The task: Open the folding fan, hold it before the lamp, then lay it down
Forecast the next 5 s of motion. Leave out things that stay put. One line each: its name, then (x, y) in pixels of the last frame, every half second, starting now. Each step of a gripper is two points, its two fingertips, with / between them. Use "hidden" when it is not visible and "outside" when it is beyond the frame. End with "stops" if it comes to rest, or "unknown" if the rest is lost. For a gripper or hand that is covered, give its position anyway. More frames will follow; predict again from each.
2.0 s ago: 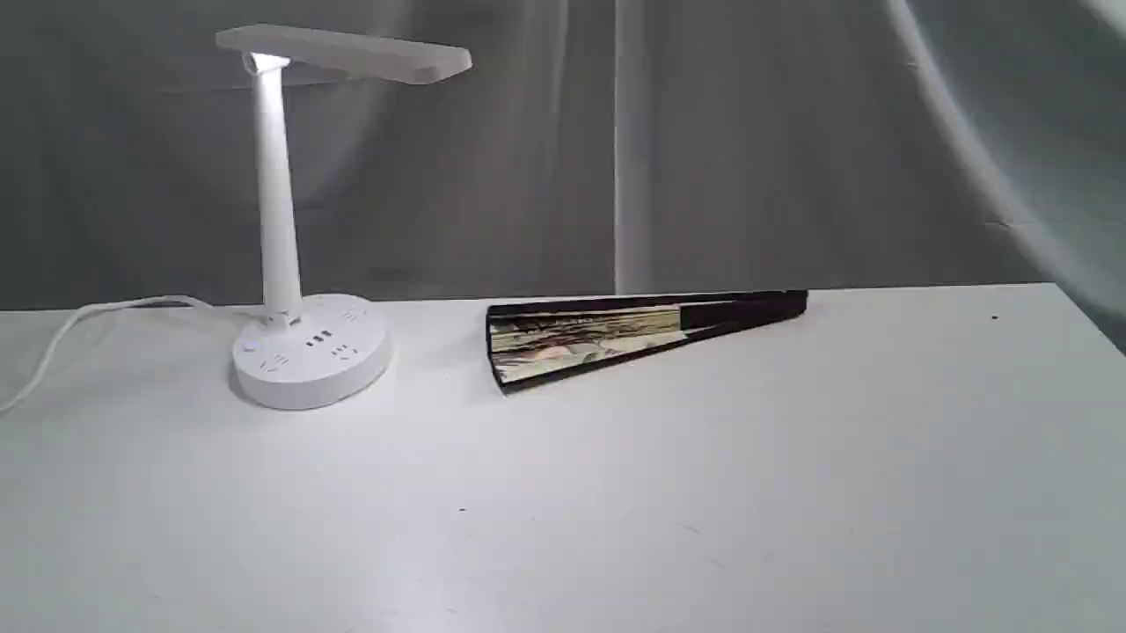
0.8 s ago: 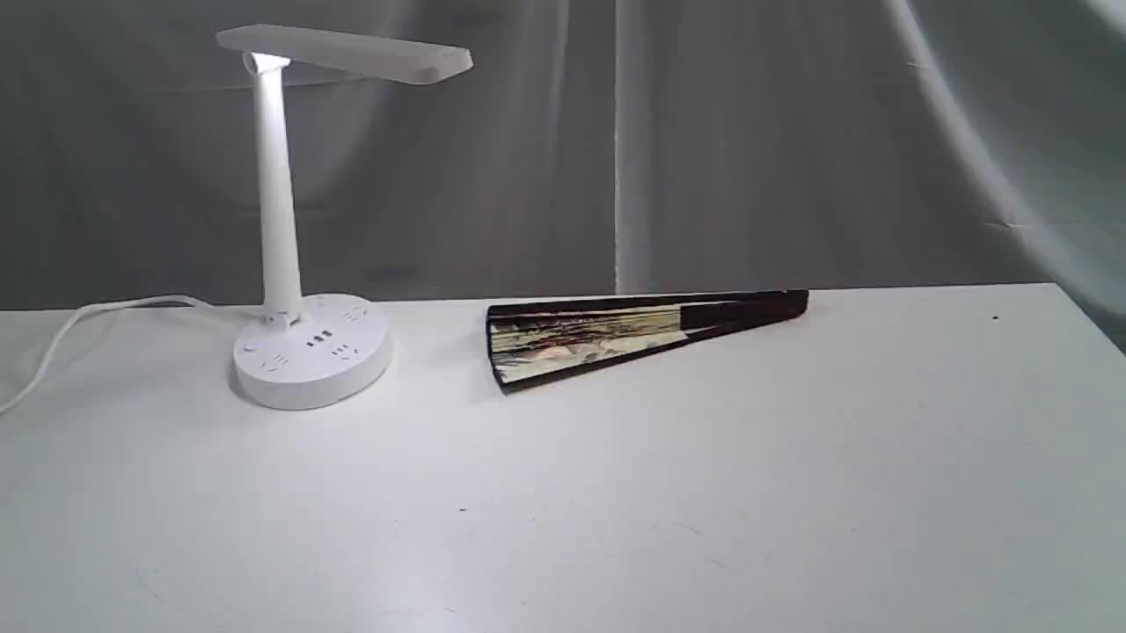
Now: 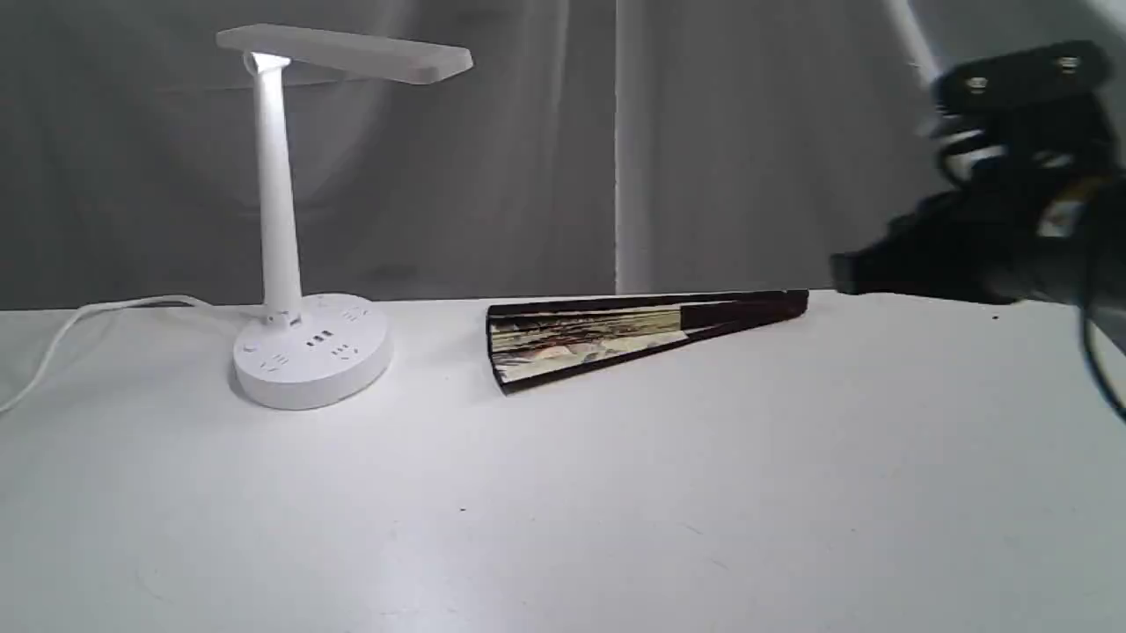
painted folding fan: (616, 332) (616, 332) (616, 332) (616, 332) (616, 332) (616, 332) (616, 332) (616, 332) (616, 334) (615, 355) (617, 387)
robot's right gripper: (881, 246)/(881, 246) (735, 235)/(735, 235) (604, 229)/(604, 229) (677, 286)/(677, 286) (671, 333)/(671, 333) (605, 362)/(605, 362) (604, 352)/(604, 352) (605, 342)/(605, 342) (613, 340)/(613, 340) (620, 364)/(620, 364) (634, 412)/(634, 412)

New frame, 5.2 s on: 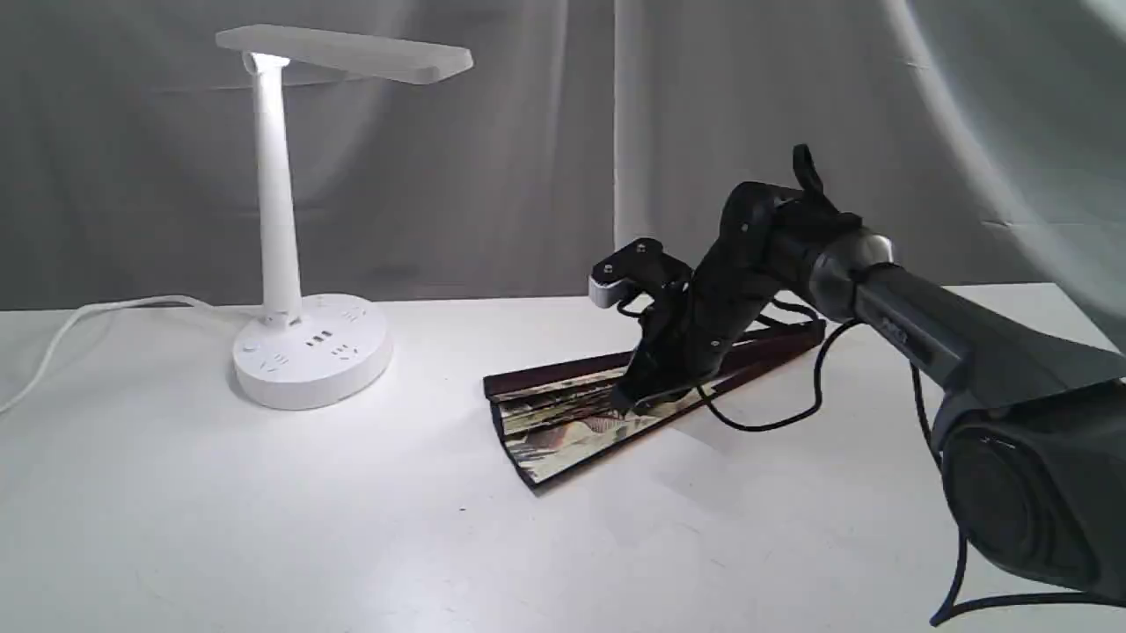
painted folding fan: (619, 399) (623, 438) (658, 515) (713, 594) (699, 591) (685, 588) (666, 586) (645, 584) stops
robot's right gripper: (644, 419)/(644, 419) (651, 451)/(651, 451) (699, 520)/(699, 520) (763, 599)/(763, 599) (659, 623)/(659, 623) (645, 435)/(645, 435) (888, 471)/(888, 471) (880, 599)/(880, 599) outside outside (798, 504)/(798, 504)

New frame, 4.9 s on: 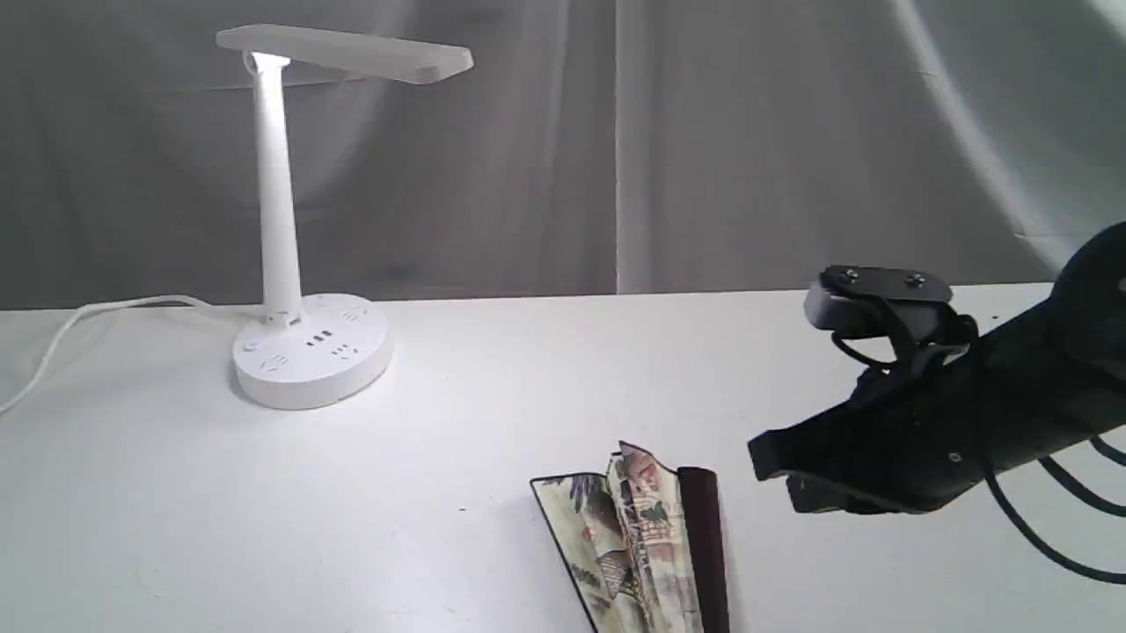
robot's right gripper: (799, 500)/(799, 500) (749, 596)/(816, 601) (732, 593)/(811, 599) (777, 582)/(787, 582) (786, 578)/(792, 578) (786, 579)/(793, 578) (786, 579)/(793, 578) (753, 599)/(780, 601) (694, 580)/(758, 597) (659, 615)/(724, 631) (685, 614)/(712, 619)

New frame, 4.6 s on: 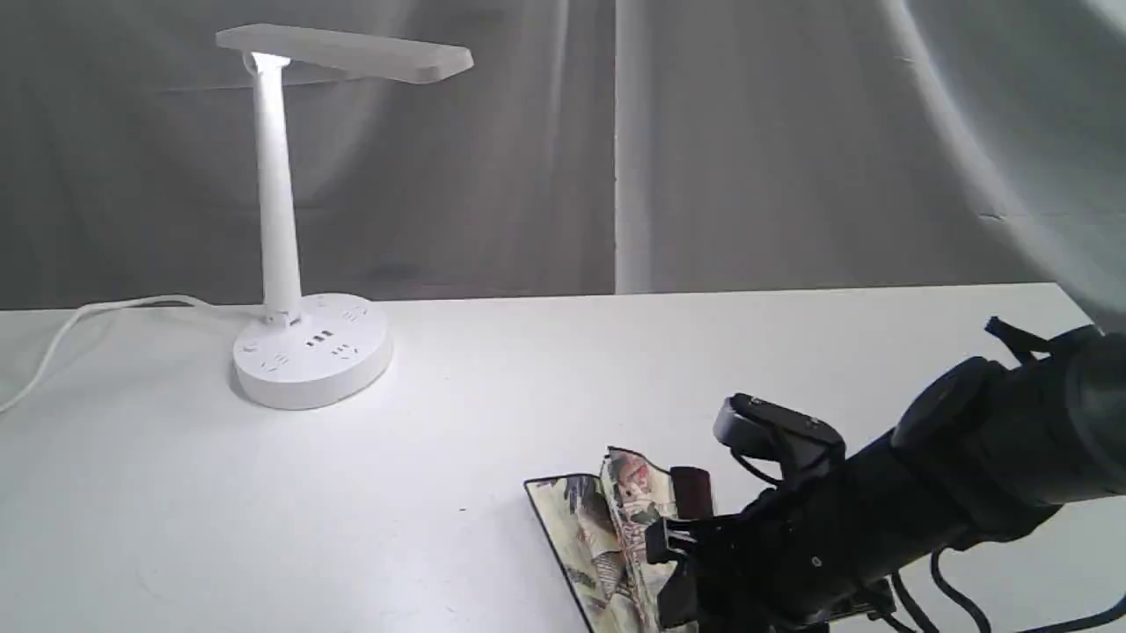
painted folding fan: (642, 582) (636, 568) (629, 548) (624, 519) (621, 501) (619, 484) (617, 475) stops
robot's left gripper: outside outside outside (285, 476)/(285, 476) (319, 499)/(320, 499) (189, 509)/(189, 509) (420, 511)/(420, 512) (346, 592)/(347, 592) outside (531, 513)/(531, 513) outside
robot's right gripper: (664, 613)/(724, 627) (685, 613)/(712, 619) (683, 548)/(710, 553) (678, 541)/(704, 545) (677, 495)/(703, 500) stops

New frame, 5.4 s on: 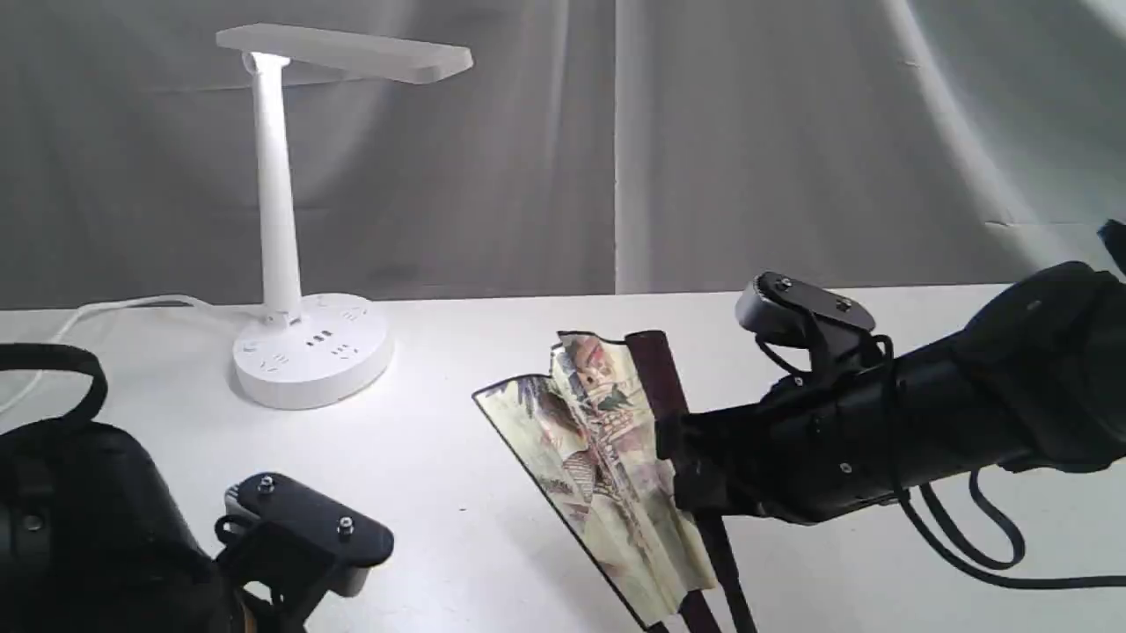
painted folding fan: (617, 473) (621, 467) (619, 426) (561, 415) (561, 413) (568, 425) (574, 436) (574, 440) stops
robot's left gripper: outside (467, 579)/(467, 579) (373, 337)/(373, 337) (343, 429)/(343, 429) (433, 465)/(439, 449) (431, 465)/(449, 401) (501, 408)/(524, 350) (458, 414)/(488, 348) (472, 420)/(502, 354) (475, 430)/(503, 364) (479, 426)/(498, 364)
robot's right gripper: (678, 493)/(704, 498) (678, 493)/(704, 498) (664, 436)/(688, 446) (604, 421)/(625, 434) (606, 419)/(628, 432) (613, 430)/(635, 441) (619, 446)/(642, 455) stops

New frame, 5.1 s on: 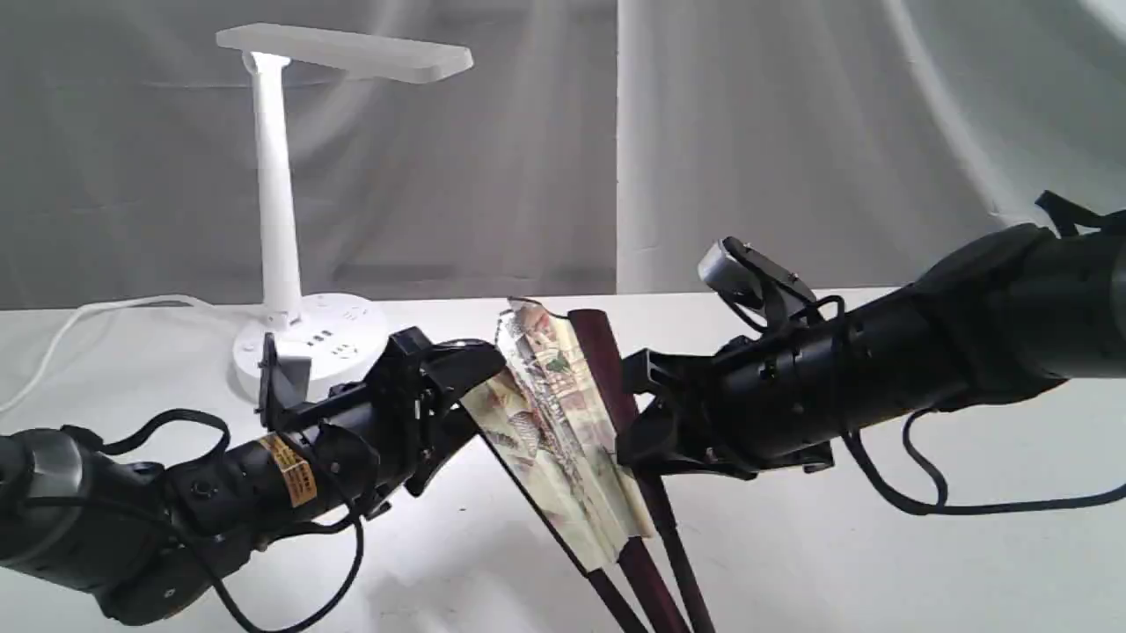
painted folding fan: (574, 447) (572, 448) (574, 457) (572, 457) (549, 461) (537, 466) (538, 457) (537, 443) stops
robot's left gripper: (483, 415)/(503, 355) (498, 432)/(518, 379) (511, 418)/(518, 400) (516, 403)/(517, 401) (489, 404)/(489, 403) (500, 398)/(500, 398) (503, 398)/(503, 397) (495, 377)/(495, 376) stops
robot's right gripper: (617, 453)/(639, 462) (616, 454)/(638, 463) (615, 455)/(637, 464) (617, 460)/(638, 468) (611, 424)/(656, 456) (653, 312)/(673, 364) (625, 388)/(639, 430) (615, 368)/(629, 410) (624, 387)/(640, 429) (615, 352)/(631, 394) (533, 363)/(550, 407)

